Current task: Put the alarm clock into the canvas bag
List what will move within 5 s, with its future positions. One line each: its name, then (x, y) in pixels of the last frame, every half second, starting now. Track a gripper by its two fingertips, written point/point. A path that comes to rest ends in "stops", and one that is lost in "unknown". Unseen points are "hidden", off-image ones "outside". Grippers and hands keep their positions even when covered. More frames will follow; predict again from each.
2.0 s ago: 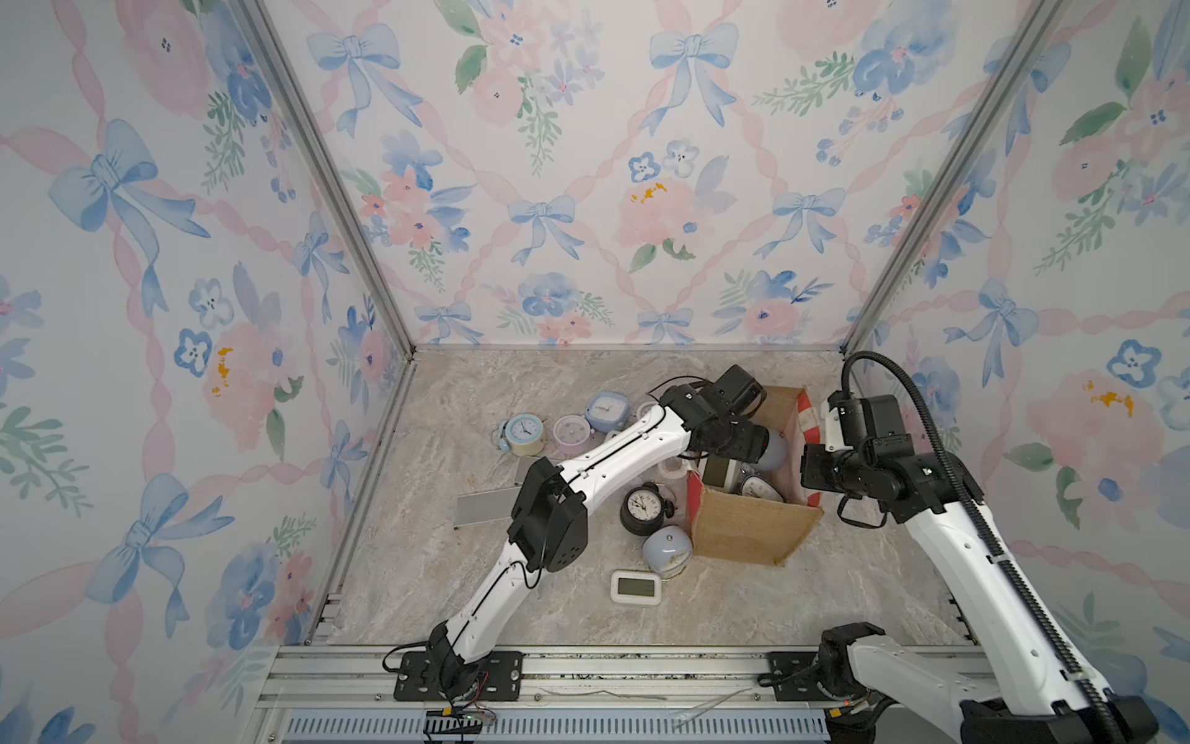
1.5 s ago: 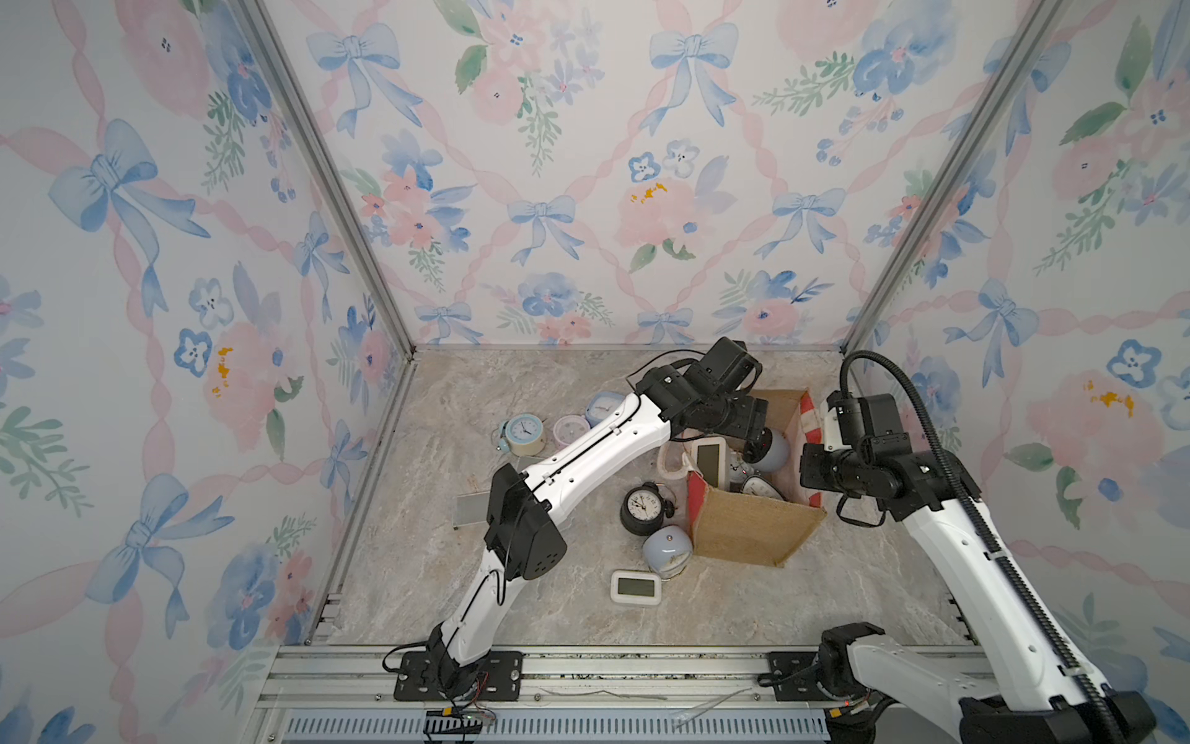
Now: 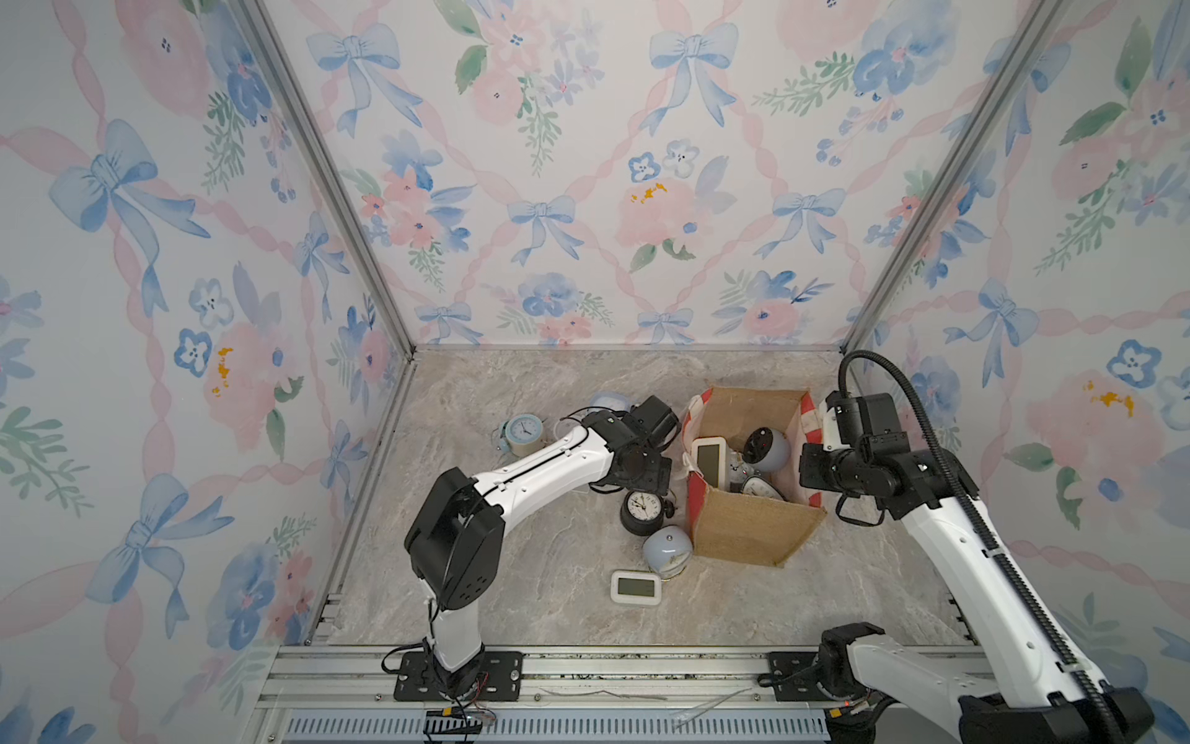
black twin-bell alarm clock: (645, 508) (645, 508) (636, 510) (621, 508) (606, 507) (609, 487) (623, 455) (647, 428) (711, 422) (751, 427) (755, 449)
robot's left gripper: (614, 478)/(659, 484) (624, 498)/(670, 504) (611, 513)/(653, 518) (580, 509)/(625, 512) (584, 508)/(622, 511) (586, 499)/(624, 502) (597, 459)/(637, 461) (615, 420)/(657, 423) (682, 399)/(726, 408) (720, 423)/(763, 434) (735, 447)/(776, 455)

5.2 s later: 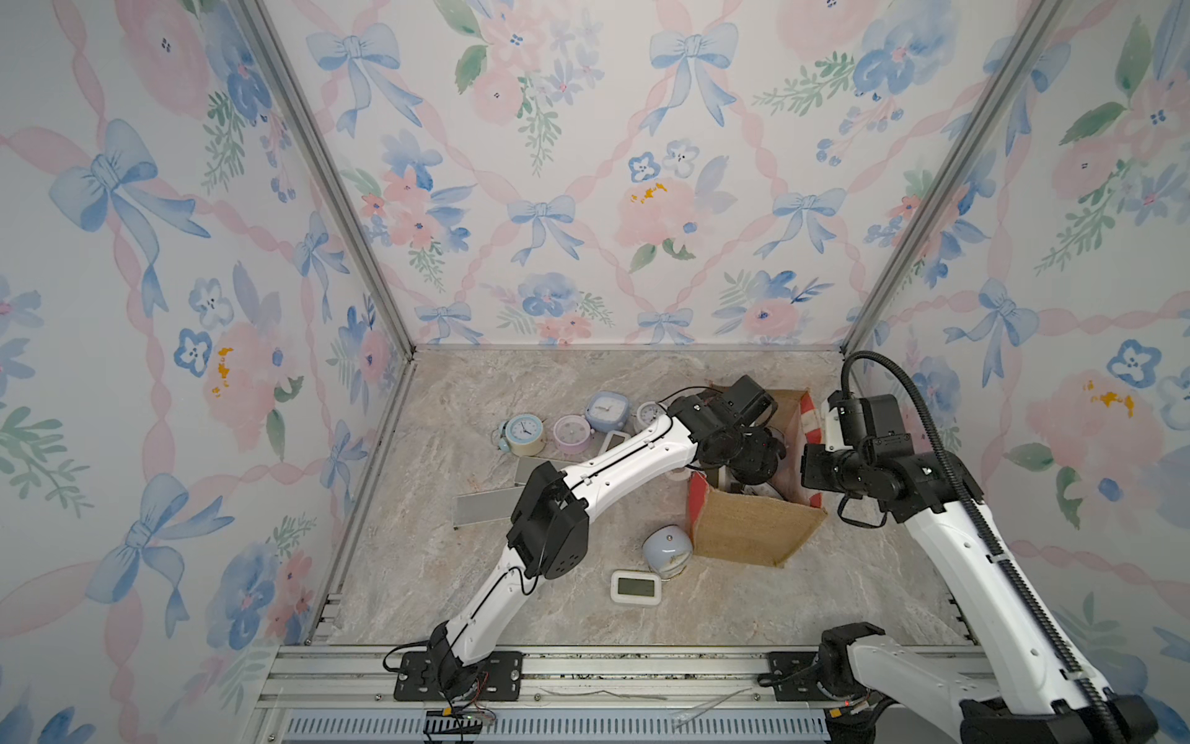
robot's left gripper: (735, 457)/(774, 464) (737, 458)/(776, 464) (731, 460)/(775, 468) (732, 452)/(779, 461) (723, 425)/(772, 435) (677, 429)/(728, 439) (641, 465)/(684, 492) (642, 516)/(669, 553) (658, 530)/(682, 568) stops

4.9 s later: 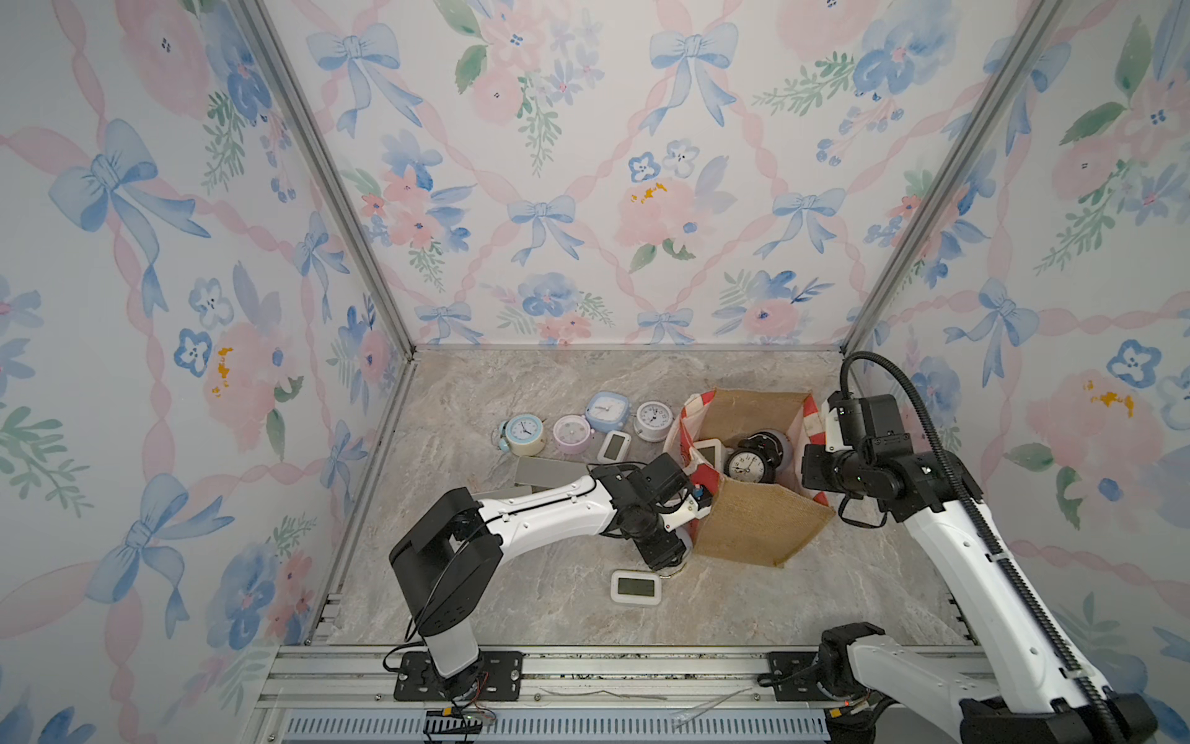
round pale blue alarm clock: (667, 547) (656, 509) (644, 472) (665, 417) (729, 423) (761, 459) (770, 487) (776, 490) (777, 474) (772, 464) (770, 463)
robot's left gripper: (662, 538)/(677, 563) (647, 524)/(663, 548) (621, 479)/(640, 500) (648, 414)/(671, 435) (716, 420)/(737, 442) (748, 458)/(768, 478) (762, 495)/(780, 512) (769, 490)/(785, 504) (767, 470)/(785, 483) (764, 451)/(785, 461) (749, 443)/(783, 456)

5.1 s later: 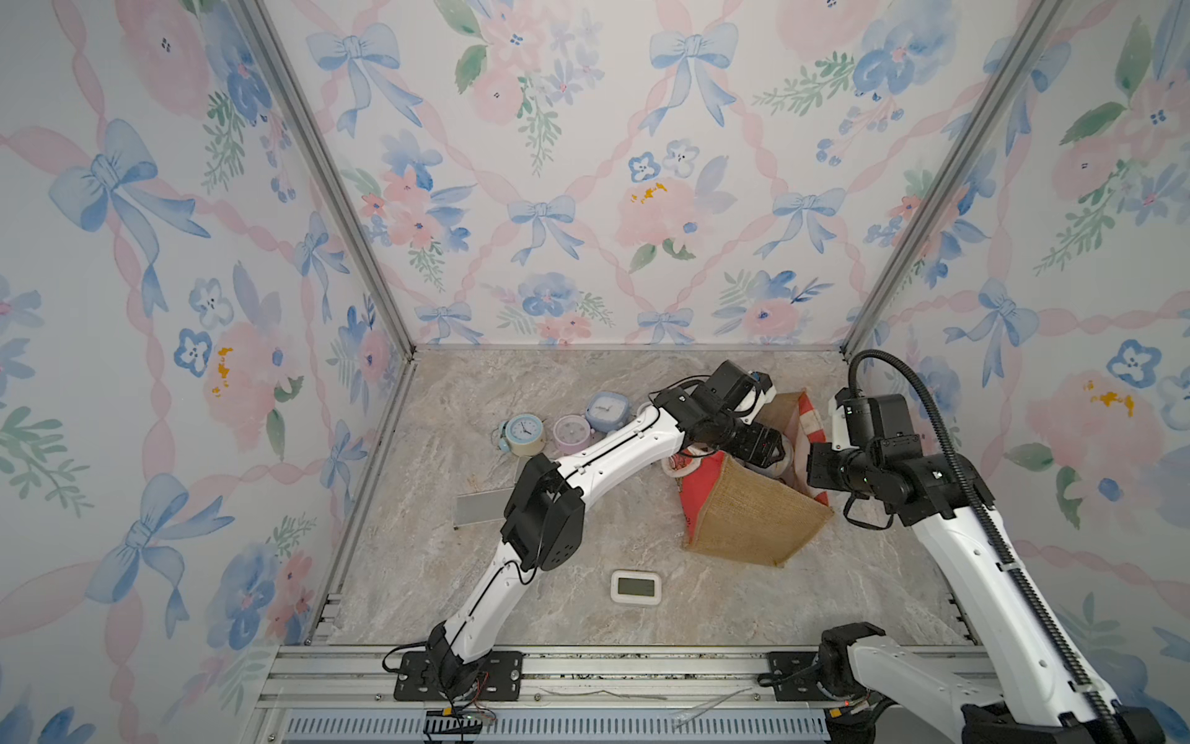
robot's left gripper: (747, 443)/(782, 456) (724, 415)/(765, 430) (707, 434)/(744, 450) (665, 416)/(707, 430) (693, 434)/(702, 436) (729, 446)/(731, 446) (708, 444)/(722, 448) (658, 394)/(685, 399) (619, 413)/(653, 420) (600, 440)/(640, 449) (600, 451)/(631, 459)

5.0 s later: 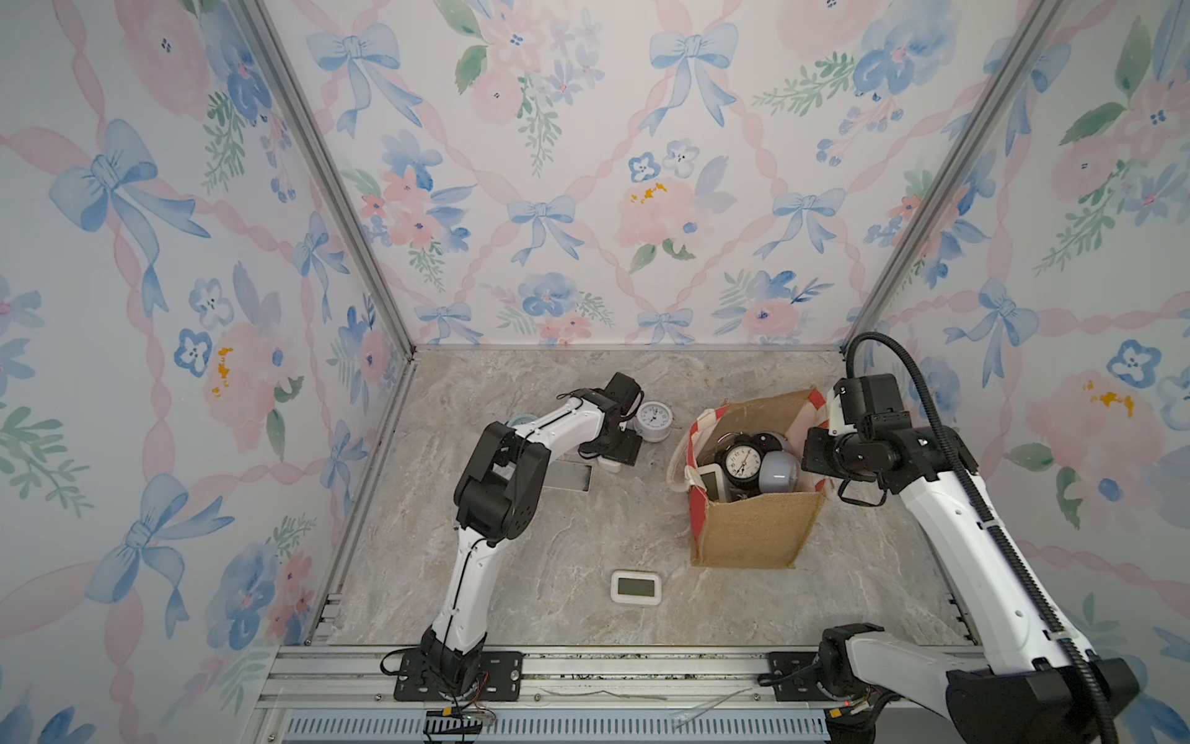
small white digital clock: (614, 450) (614, 450) (614, 443) (645, 413) (710, 400) (738, 428) (724, 458) (714, 467) stops
robot's left gripper: (600, 451)/(631, 459) (605, 451)/(627, 457) (605, 440)/(627, 445) (630, 409)/(654, 416) (691, 401)/(716, 412) (725, 430)/(750, 441) (715, 440)/(739, 449) (715, 445)/(750, 458) (721, 436)/(757, 449) (702, 429)/(737, 447) (665, 471)/(690, 512)

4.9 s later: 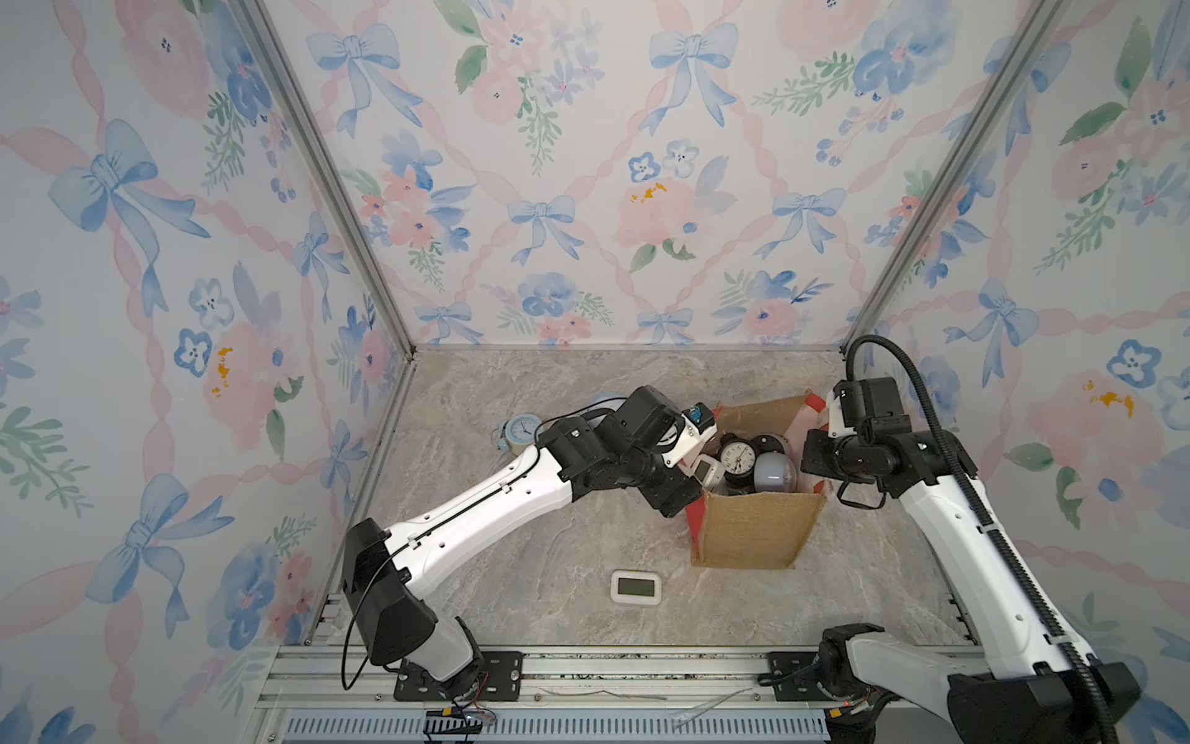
wide white digital clock: (636, 588) (636, 588) (636, 588) (636, 588) (636, 588) (636, 588) (636, 587) (636, 581) (639, 556) (659, 525) (695, 486)
robot's left gripper: (669, 462)/(698, 496) (656, 512)/(666, 558) (640, 547)/(641, 593) (643, 563)/(640, 610) (636, 570)/(633, 616) (633, 576)/(631, 614) (633, 579)/(631, 605) (631, 575)/(630, 602) (632, 549)/(635, 576) (644, 521)/(648, 549) (680, 473)/(689, 504)

